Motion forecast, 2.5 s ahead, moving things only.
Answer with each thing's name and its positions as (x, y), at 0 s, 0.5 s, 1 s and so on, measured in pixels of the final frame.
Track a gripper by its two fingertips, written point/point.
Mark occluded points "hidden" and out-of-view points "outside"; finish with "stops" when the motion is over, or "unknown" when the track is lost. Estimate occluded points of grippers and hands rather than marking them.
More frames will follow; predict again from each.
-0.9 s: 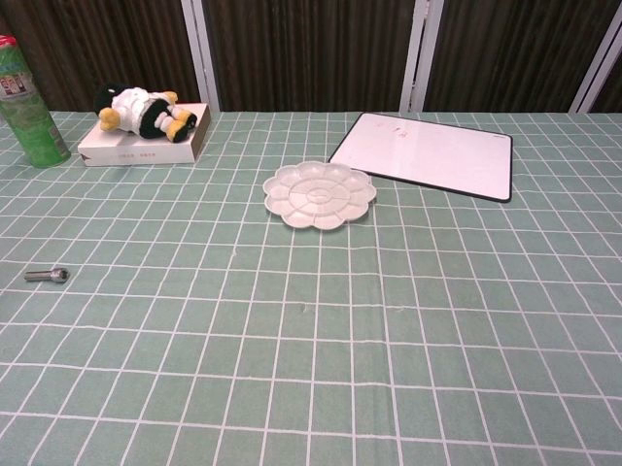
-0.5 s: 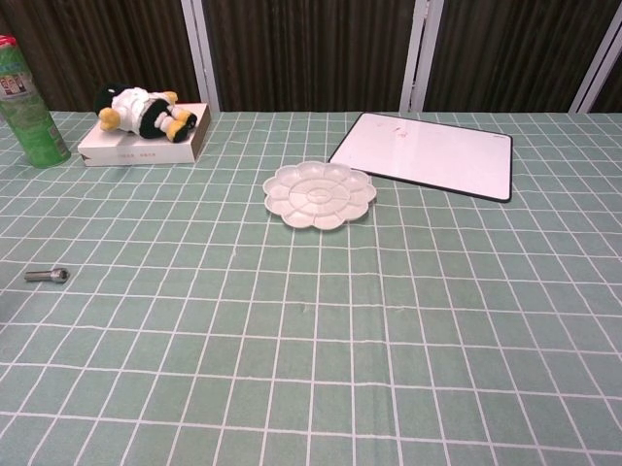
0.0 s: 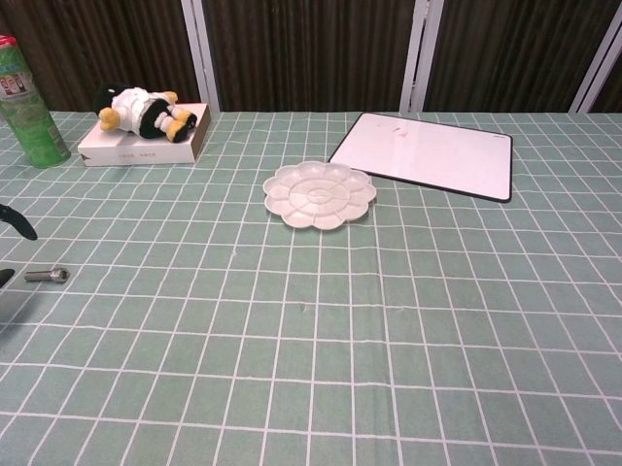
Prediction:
silver metal bolt: (48, 276) (48, 276) (47, 275) (47, 270) (59, 262) (62, 264)
black robot gripper: (35, 238)/(13, 272) (40, 264)/(32, 278) (45, 269)/(40, 281) (43, 263)/(41, 275) (55, 251)/(52, 264) (65, 234)/(50, 262)

